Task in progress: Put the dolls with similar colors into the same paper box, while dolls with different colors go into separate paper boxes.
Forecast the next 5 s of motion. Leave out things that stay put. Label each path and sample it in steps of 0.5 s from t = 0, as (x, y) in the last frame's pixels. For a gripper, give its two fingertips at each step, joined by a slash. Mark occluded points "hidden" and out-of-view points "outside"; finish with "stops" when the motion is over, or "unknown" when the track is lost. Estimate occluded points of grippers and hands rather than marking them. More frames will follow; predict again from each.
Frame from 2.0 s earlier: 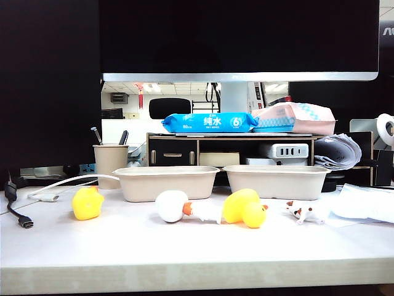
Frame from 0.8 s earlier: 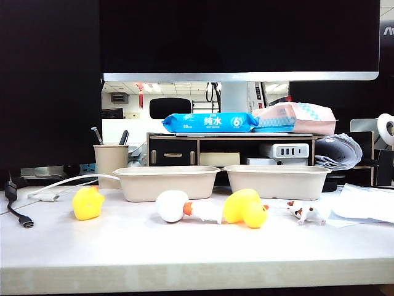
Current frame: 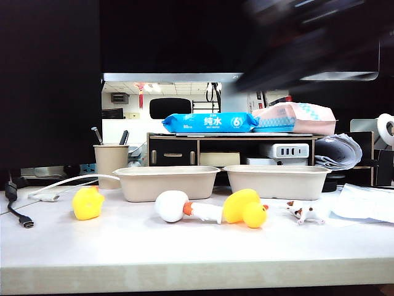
small yellow rubber duck: (87, 203) (87, 203) (87, 203) (87, 204) (78, 205) (77, 193) (119, 140) (161, 139) hidden hidden hidden
robot's left gripper: outside outside outside outside outside outside outside outside outside outside (10, 211)/(10, 211)
robot's right gripper: (233, 87)/(234, 88) (92, 143)/(112, 148) (56, 178)/(93, 177) (64, 213)/(100, 207) (54, 220)/(85, 215) (57, 209)/(80, 207) (114, 146)/(132, 147) (150, 150)/(165, 150) (138, 149)/(163, 150) (148, 116)/(171, 117) (172, 189)/(208, 182)

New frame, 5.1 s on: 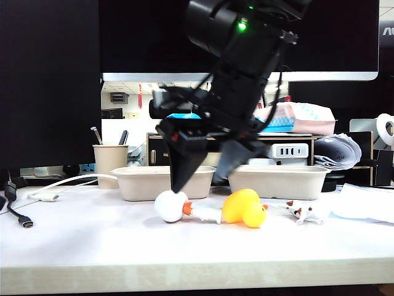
white doll with orange scarf: (187, 208) (187, 208) (184, 208) (179, 208) (195, 178) (245, 145) (268, 141) (263, 155) hidden hidden hidden
robot's left gripper: (10, 210)/(10, 210) (10, 205)/(10, 205) (10, 205)/(10, 205) (10, 205)/(10, 205) (13, 206)/(13, 206) (30, 212)/(30, 212) (29, 145)/(29, 145) (17, 125)/(17, 125) (19, 134)/(19, 134) (23, 194)/(23, 194) (23, 196)/(23, 196)
robot's right gripper: (173, 192)/(212, 184) (169, 217)/(210, 208) (170, 228)/(200, 219) (174, 224)/(192, 219) (189, 183)/(206, 180) (243, 153)/(259, 152) (267, 148)/(282, 146) (259, 162)/(274, 161) (255, 147)/(267, 146) (256, 169)/(264, 172) (229, 197)/(262, 198)

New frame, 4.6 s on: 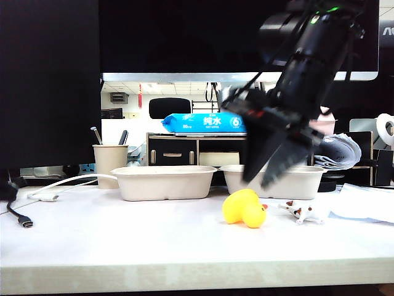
large yellow rubber duck: (245, 208) (244, 209) (243, 209) (241, 208) (233, 198) (199, 145) (175, 138) (165, 159) hidden hidden hidden
robot's left gripper: (22, 198)/(22, 198) (23, 196)/(23, 196) (23, 196)/(23, 196) (23, 196)/(23, 196) (23, 195)/(23, 195) outside outside outside outside (24, 186)/(24, 186) (24, 195)/(24, 195)
robot's right gripper: (246, 184)/(264, 188) (229, 197)/(262, 196) (228, 214)/(261, 211) (237, 226)/(257, 223) (231, 216)/(245, 214) (192, 156)/(205, 158) (157, 142)/(169, 144) (158, 162)/(178, 163) (174, 115)/(199, 116) (228, 157)/(252, 153) (278, 201)/(305, 191)

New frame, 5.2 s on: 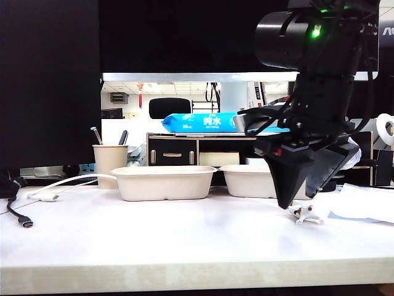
white toy dog with brown spots: (306, 212) (306, 212) (307, 212) (306, 211) (298, 185) (281, 142) hidden hidden hidden hidden hidden
robot's left gripper: (24, 195)/(24, 195) (24, 195)/(24, 195) (24, 195)/(24, 195) (24, 195)/(24, 195) (25, 173)/(25, 173) (18, 128)/(18, 128) (14, 124)/(14, 124) (12, 125)/(12, 125) outside outside outside
robot's right gripper: (285, 208)/(312, 197) (295, 211)/(325, 204) (296, 219)/(320, 213) (297, 221)/(310, 218) (288, 192)/(298, 190) (267, 138)/(277, 138) (271, 157)/(284, 156) (272, 144)/(280, 144) (295, 65)/(297, 65) (360, 5)/(362, 6) outside

